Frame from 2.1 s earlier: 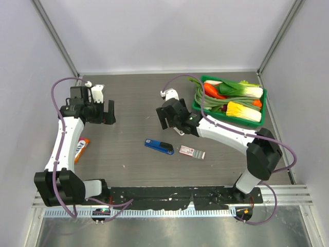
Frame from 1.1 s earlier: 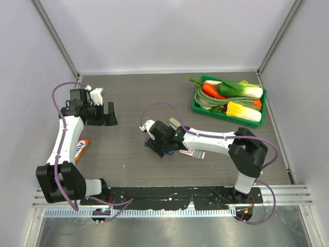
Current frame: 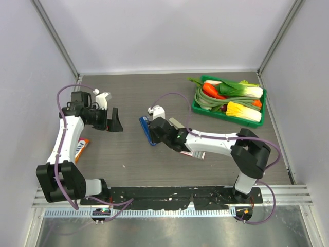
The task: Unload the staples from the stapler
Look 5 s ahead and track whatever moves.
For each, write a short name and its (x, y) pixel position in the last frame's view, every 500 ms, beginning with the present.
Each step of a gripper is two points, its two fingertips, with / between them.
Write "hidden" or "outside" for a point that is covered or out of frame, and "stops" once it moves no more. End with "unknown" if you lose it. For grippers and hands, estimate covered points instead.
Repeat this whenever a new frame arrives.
blue stapler: (148, 131) (148, 127) (146, 128) (146, 128) (147, 129) (152, 135) (159, 141) (161, 137) (159, 125) (158, 111) (156, 98)
robot's left gripper: (109, 127)/(123, 129) (130, 133)/(139, 141) (136, 138)/(144, 146) (139, 138)/(143, 143) (138, 140)/(139, 140) (136, 139)/(136, 139) (137, 139)/(138, 140) (141, 136)/(141, 137) (144, 125)/(144, 126) (141, 123)/(150, 135) (107, 108)/(121, 111)
robot's right gripper: (150, 134)/(155, 132) (150, 130)/(155, 130) (146, 132)/(150, 132) (146, 132)/(151, 132) (149, 137)/(153, 137) (154, 141)/(159, 141) (166, 151)/(171, 150) (172, 153)/(177, 152) (160, 133)/(165, 131) (154, 121)/(159, 119) (153, 107)/(158, 106)

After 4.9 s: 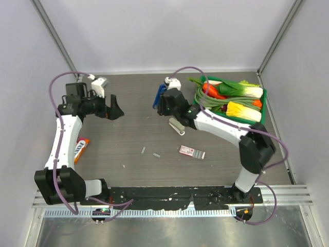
blue stapler: (160, 97) (128, 111) (127, 126) (122, 125) (122, 125) (122, 125) (122, 125) (119, 125) (106, 126) (100, 126) (98, 126)
robot's left gripper: (111, 109)/(125, 113) (89, 102)/(104, 104) (93, 108)/(107, 109) (94, 112)/(108, 113) (101, 117)/(115, 119) (113, 123)/(129, 124) (116, 124)/(132, 125) (112, 122)/(124, 123) (102, 123)/(106, 123) (89, 122)/(102, 120) (95, 107)/(113, 108)
robot's right gripper: (158, 108)/(163, 107) (125, 118)/(130, 116) (128, 126)/(132, 124) (118, 125)/(126, 123) (129, 121)/(140, 119) (163, 109)/(175, 109) (167, 116)/(178, 115) (171, 115)/(179, 115) (174, 116)/(179, 116) (175, 121)/(186, 119) (175, 126)/(186, 121)

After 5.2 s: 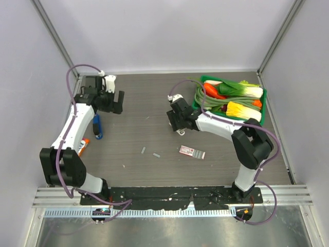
beige and white stapler: (177, 126) (176, 126) (169, 127) (162, 127) (162, 126) (161, 126) (160, 129) (161, 132) (163, 136) (167, 139) (166, 133)
robot's left gripper: (104, 106)/(121, 110) (114, 113)/(130, 120) (135, 124)/(149, 132) (147, 131)/(157, 138) (146, 135)/(154, 143) (148, 136)/(153, 141) (152, 138)/(153, 140) (150, 138)/(150, 138) (148, 136)/(148, 136) (150, 133)/(151, 134) (152, 132)/(152, 132)
robot's right gripper: (175, 127)/(185, 122) (176, 127)/(181, 124) (173, 129)/(178, 128) (165, 131)/(170, 130) (165, 129)/(170, 129) (165, 131)/(170, 131) (163, 133)/(167, 133) (161, 136)/(166, 137) (165, 141)/(170, 141) (171, 145)/(175, 144) (172, 145)/(177, 144)

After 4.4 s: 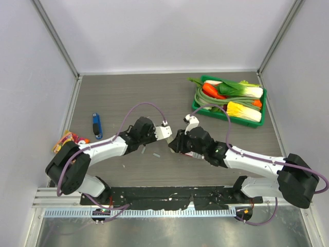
beige and white stapler: (168, 140) (166, 134) (165, 127) (159, 117) (151, 116) hidden (147, 115) stops
robot's left gripper: (151, 133)/(151, 134) (152, 131)/(152, 132) (154, 131)/(156, 135) (132, 112)/(140, 116) (122, 113)/(136, 119) (120, 116)/(135, 123) (120, 118)/(134, 125) (128, 125)/(140, 135) stops
robot's right gripper: (170, 144)/(175, 144) (172, 145)/(177, 144) (167, 128)/(172, 127) (161, 120)/(166, 119) (150, 117)/(155, 116) (142, 117)/(151, 115) (153, 124)/(167, 119) (178, 149)/(191, 141) (181, 155)/(193, 145) (181, 154)/(190, 147) (180, 153)/(186, 149)

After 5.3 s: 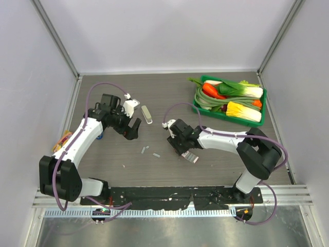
red and white staple box: (187, 155) (179, 156) (177, 156) (177, 156) (177, 156) (177, 157) (177, 157) (177, 157) (177, 157) (178, 156) (179, 155)
robot's left gripper: (125, 127)/(138, 136) (124, 127)/(136, 137) (123, 128)/(136, 138) (125, 128)/(137, 139) (127, 133)/(139, 144) (131, 139)/(142, 151) (143, 140)/(150, 155) (145, 138)/(151, 154) (138, 134)/(147, 147) (135, 132)/(145, 144) (135, 131)/(145, 144)
robot's right gripper: (177, 152)/(182, 148) (167, 158)/(172, 149) (169, 147)/(173, 143) (178, 165)/(178, 165) (183, 163)/(183, 163) (184, 161)/(184, 161) (177, 166)/(177, 166) (174, 166)/(174, 166) (175, 163)/(175, 163) (175, 158)/(175, 158) (179, 158)/(180, 158)

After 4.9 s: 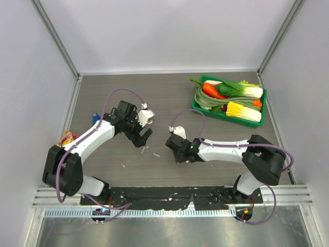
staple strip: (156, 155) (156, 155) hidden hidden hidden hidden hidden hidden hidden (163, 112) (163, 113)
robot's left gripper: (135, 131)/(145, 144) (137, 132)/(146, 145) (145, 139)/(152, 153) (153, 146)/(156, 163) (159, 146)/(159, 163) (159, 150)/(159, 158) (158, 152)/(159, 154) (160, 125)/(161, 126) (164, 113)/(164, 113) stops
robot's right gripper: (179, 157)/(179, 157) (185, 160)/(185, 160) (185, 158)/(185, 158) (188, 142)/(190, 141) (191, 141)/(192, 141) (192, 141)/(193, 141) (194, 141)/(194, 141) (189, 138)/(190, 138) (170, 132)/(175, 131) (165, 123)/(169, 121) (163, 119)/(167, 118)

